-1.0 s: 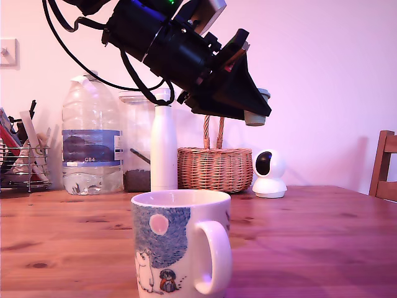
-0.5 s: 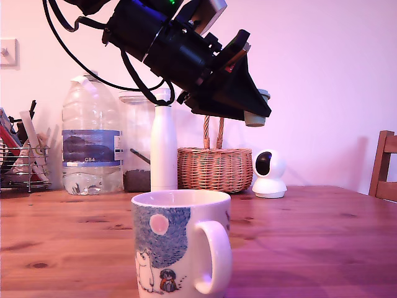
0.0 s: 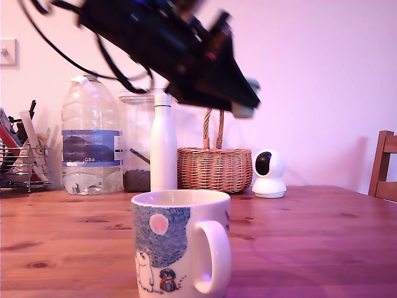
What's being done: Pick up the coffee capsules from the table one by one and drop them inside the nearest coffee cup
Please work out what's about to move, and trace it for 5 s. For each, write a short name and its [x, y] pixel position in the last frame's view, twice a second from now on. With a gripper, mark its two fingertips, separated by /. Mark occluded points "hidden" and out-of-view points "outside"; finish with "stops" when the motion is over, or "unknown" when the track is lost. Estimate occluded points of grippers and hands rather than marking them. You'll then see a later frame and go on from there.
small pale coffee capsule: [245, 98] [214, 92] [177, 115] [140, 138] [163, 135] [185, 168] [182, 171] hidden hidden hidden hidden
gripper: [249, 111]/[260, 106] [218, 104]/[228, 98] [174, 143]/[183, 137] [143, 150]/[152, 146] [165, 153]/[175, 150] [184, 182]/[195, 181] [181, 188]/[192, 187] [175, 189]/[198, 186] [206, 174]/[214, 172] [213, 72]/[213, 72] [108, 68]/[108, 68]

